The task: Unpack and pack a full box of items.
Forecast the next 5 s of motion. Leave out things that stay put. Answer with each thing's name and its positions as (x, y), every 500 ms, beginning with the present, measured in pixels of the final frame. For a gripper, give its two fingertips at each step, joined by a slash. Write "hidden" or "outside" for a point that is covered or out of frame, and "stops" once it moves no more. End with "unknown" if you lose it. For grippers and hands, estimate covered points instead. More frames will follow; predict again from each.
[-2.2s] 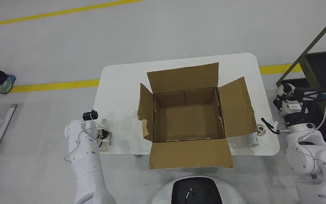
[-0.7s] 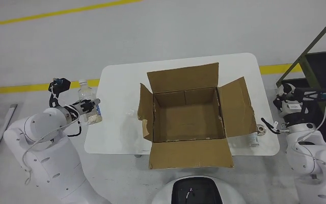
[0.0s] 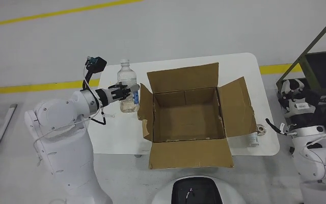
clear plastic water bottle: (128, 88) (139, 90) (148, 94) (166, 100) (179, 107) (184, 113) (183, 114) (181, 118) (177, 120) (176, 122) (176, 124)
robot's left gripper: (127, 88)/(139, 87) (138, 90)/(150, 90) (158, 89)/(170, 90) (179, 108)/(189, 103) (180, 108)/(190, 104) (180, 116)/(195, 114) (177, 114)/(193, 113) (175, 121)/(190, 121) (169, 121)/(183, 121) (163, 120)/(188, 121) (169, 108)/(198, 113)
robot's right gripper: (286, 80)/(286, 80) (278, 80)/(279, 80) (260, 84)/(260, 84) (267, 83)/(267, 83) (271, 81)/(271, 81) (273, 82)/(273, 82) (278, 82)/(278, 82) (276, 83)/(277, 83) (277, 83)/(277, 83) stops

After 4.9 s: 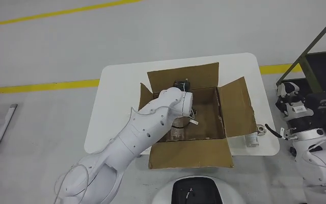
robot's left gripper: (168, 110)/(198, 114) (158, 88)/(192, 93) (111, 83)/(146, 79) (105, 86)/(140, 79) (92, 79)/(131, 81) (92, 82)/(131, 87) stops
robot's right gripper: (280, 83)/(281, 83) (278, 82)/(278, 82) (285, 93)/(285, 93) (274, 93)/(275, 93) (266, 105)/(266, 105) (265, 108)/(266, 108) (260, 125)/(269, 122) (250, 130)/(265, 124) (244, 135)/(262, 128) (236, 138)/(258, 129) (235, 136)/(253, 128)

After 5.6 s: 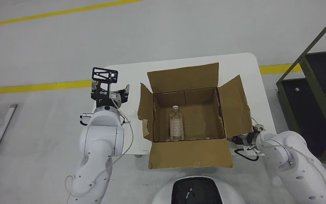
white spray bottle: hidden hidden hidden (295, 97) (275, 100) (242, 106) (208, 112) (195, 116) (189, 120) (186, 123) (186, 123)
robot's right gripper: (225, 140)/(247, 129) (224, 140)/(243, 131) (233, 133)/(240, 131) (285, 95)/(289, 95) (246, 104)/(247, 101) (197, 109)/(202, 109) (197, 109)/(202, 108) (190, 112)/(196, 113) (183, 116)/(192, 117) (170, 114)/(195, 116) (210, 91)/(225, 91)

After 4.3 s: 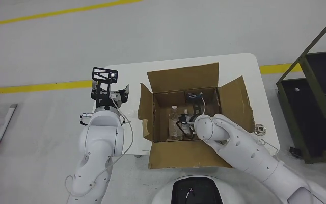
round metal flange: (260, 130) hidden (260, 130) (260, 130) (260, 130) (260, 130) (260, 130) (260, 130) (260, 128) (260, 125) (273, 98)
robot's right gripper: (174, 116)/(195, 118) (182, 100)/(206, 100) (265, 96)/(265, 96) (282, 129)/(282, 129) (280, 129)/(281, 129) (266, 120)/(270, 119) (255, 126)/(268, 121) (255, 131)/(268, 125) (253, 131)/(265, 126) (256, 127)/(263, 124) (276, 91)/(279, 92)

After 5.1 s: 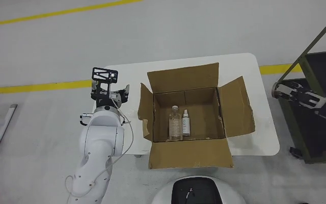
round metal flange: (277, 91) (216, 108) (201, 114) (198, 119) stops
robot's left gripper: (92, 82)/(131, 87) (92, 82)/(131, 87) (92, 82)/(131, 87) (92, 82)/(131, 87) (92, 82)/(131, 87) (92, 82)/(131, 87) (92, 82)/(131, 87) (92, 82)/(131, 87) (119, 97)/(128, 100) (151, 100)/(151, 100) (164, 103)/(164, 104)
robot's right gripper: (277, 87)/(280, 88) (215, 107)/(220, 105) (201, 114)/(206, 112) (188, 119)/(203, 110) (251, 65)/(253, 65) (277, 104)/(277, 104) (227, 110)/(228, 110) (211, 121)/(211, 121) (239, 96)/(239, 96) (242, 95)/(242, 95) (245, 64)/(245, 64)

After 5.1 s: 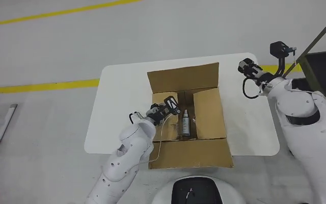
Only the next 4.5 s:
cardboard box: (189, 116) (188, 116) (188, 121) (188, 124) (188, 124) (188, 124) (188, 124) (188, 124) (188, 117) (188, 117)
robot's left gripper: (164, 105)/(164, 105) (163, 106)/(163, 107) (152, 99)/(162, 111) (126, 99)/(150, 120) (115, 103)/(141, 123) (118, 104)/(142, 126) (123, 125)/(140, 151) (141, 124)/(153, 154) (141, 106)/(159, 134) (139, 104)/(157, 129)
robot's right gripper: (240, 63)/(240, 63) (215, 62)/(215, 62) (215, 72)/(215, 72) (213, 84)/(213, 84) (206, 96)/(206, 96) (201, 99)/(201, 99) (200, 101)/(200, 101) (200, 102)/(200, 102) (219, 79)/(219, 79) (209, 91)/(209, 91)

